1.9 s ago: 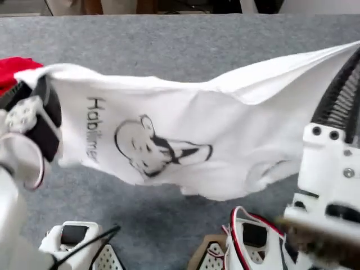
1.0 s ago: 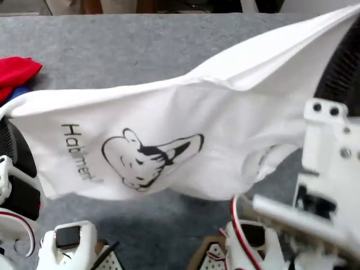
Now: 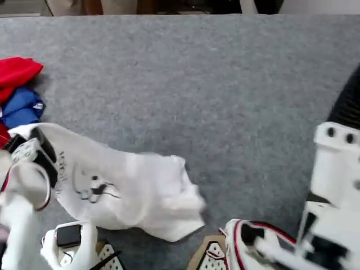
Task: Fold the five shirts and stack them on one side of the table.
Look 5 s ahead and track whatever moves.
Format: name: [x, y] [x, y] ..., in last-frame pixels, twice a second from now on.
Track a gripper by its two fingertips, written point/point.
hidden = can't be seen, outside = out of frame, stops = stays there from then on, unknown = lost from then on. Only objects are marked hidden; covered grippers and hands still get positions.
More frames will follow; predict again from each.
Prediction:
white printed T-shirt: [118, 186] [117, 186] [117, 186] [117, 185] [116, 184] [117, 182] [124, 176] [129, 172] stops
left gripper: [22, 133]/[36, 128] [48, 127]/[57, 123] [49, 127]/[58, 122] [45, 124]/[54, 119] [42, 120]/[51, 116] [43, 120]/[52, 115] [53, 124]/[62, 120] [62, 128]/[72, 123] [67, 129]/[77, 124] [67, 130]/[76, 124] [65, 130]/[74, 125]
right gripper: [359, 59]/[359, 70] [228, 125]/[247, 115] [139, 180]/[151, 169] [112, 203]/[122, 191] [114, 205]/[123, 196] [137, 198]/[143, 192] [156, 164]/[163, 158] [171, 142]/[180, 137] [176, 145]/[191, 139] [173, 153]/[193, 147] [165, 161]/[184, 155]

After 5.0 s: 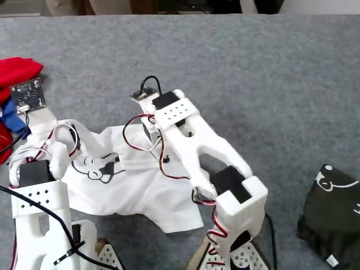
white printed T-shirt: [130, 172] [130, 172] [130, 172] [131, 168] [132, 169] [132, 169] [131, 168] [132, 145] [150, 125] [161, 123] [170, 124]
left gripper: [65, 130]/[74, 125] [65, 130]/[74, 125] [65, 130]/[74, 125] [65, 130]/[74, 125] [65, 130]/[74, 125] [65, 130]/[74, 125] [62, 127]/[71, 122] [23, 99]/[35, 93] [3, 106]/[5, 103] [0, 116]/[0, 112] [0, 125]/[0, 120]
right gripper: [165, 161]/[184, 155] [165, 164]/[184, 157] [168, 164]/[178, 160] [172, 151]/[180, 147] [175, 159]/[190, 153] [176, 158]/[186, 154] [176, 148]/[184, 144] [202, 78]/[216, 73] [273, 58]/[293, 55] [317, 57]/[330, 56] [353, 56]/[355, 56]

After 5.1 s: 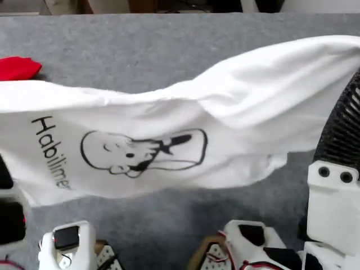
white printed T-shirt: [172, 125] [179, 129] [173, 102] [176, 95] [178, 102] [180, 116] [179, 123] [177, 128] [177, 132] stops
left gripper: [0, 127]/[0, 121] [19, 114]/[31, 107] [58, 69]/[70, 64] [83, 49]/[93, 45] [89, 60]/[99, 58] [95, 95]/[105, 94] [94, 113]/[103, 112] [94, 133]/[103, 133] [94, 147]/[103, 147] [94, 148]/[105, 150] [85, 151]/[108, 158]
right gripper: [359, 56]/[359, 56] [337, 38]/[358, 41] [257, 11]/[270, 8] [230, 6]/[239, 2] [232, 33]/[241, 30] [228, 67]/[236, 63] [227, 109]/[235, 105] [234, 159]/[241, 154] [245, 184]/[252, 179] [241, 189]/[250, 182] [242, 187]/[257, 175]

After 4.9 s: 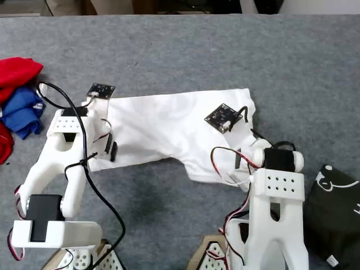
left gripper: [90, 153]/[112, 161] [67, 141]/[92, 146] [79, 137]/[100, 141] [82, 139]/[99, 144] [82, 143]/[94, 148] [94, 149]/[109, 155] [98, 177]/[114, 183] [100, 160]/[114, 162] [103, 163]/[114, 165] [103, 167]/[113, 169] [96, 148]/[105, 149]
right gripper: [240, 190]/[255, 178] [247, 174]/[265, 163] [226, 131]/[245, 123] [223, 115]/[241, 109] [227, 107]/[242, 102] [228, 95]/[242, 90] [230, 101]/[242, 97] [231, 98]/[243, 94] [231, 102]/[243, 97] [232, 102]/[243, 97] [238, 104]/[249, 100]

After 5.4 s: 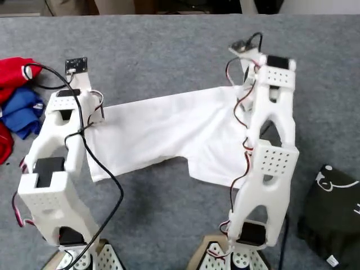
white printed T-shirt: [177, 134] [177, 132] [177, 132] [177, 132] [177, 132] [177, 132] [177, 132] [177, 131] [172, 128] [165, 124] [165, 124]
left gripper: [87, 125]/[96, 124] [87, 116]/[96, 115] [87, 110]/[98, 109] [84, 122]/[95, 121] [80, 134]/[90, 132] [77, 146]/[85, 142] [76, 148]/[84, 143] stops
right gripper: [245, 110]/[256, 106] [247, 113]/[258, 109] [252, 105]/[263, 101] [243, 120]/[257, 114] [232, 153]/[247, 145] [220, 188]/[237, 179] [221, 190]/[233, 183] [223, 181]/[231, 175] [220, 153]/[228, 149] [215, 127]/[225, 123] [214, 120]/[227, 116]

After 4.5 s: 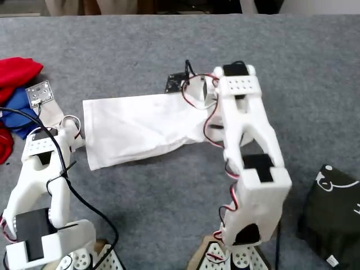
white printed T-shirt: [165, 124] [165, 124] [165, 124] [164, 123] [163, 122] [163, 122] [163, 122] [161, 121] [169, 116] [188, 113] [205, 111]
left gripper: [75, 148]/[83, 144] [75, 148]/[83, 144] [75, 148]/[83, 144] [75, 148]/[83, 144] [73, 147]/[87, 141] [73, 143]/[95, 138] [84, 141]/[96, 140] [85, 131]/[93, 131] [117, 108]/[125, 108] [175, 99]/[184, 101] [227, 110]/[235, 113]
right gripper: [215, 127]/[225, 124] [214, 121]/[227, 116] [201, 123]/[215, 117] [190, 119]/[204, 113] [200, 102]/[214, 96] [219, 86]/[233, 79] [240, 83]/[254, 76] [283, 77]/[297, 72] [310, 81]/[324, 76] [327, 84]/[342, 80] [343, 90]/[357, 87]

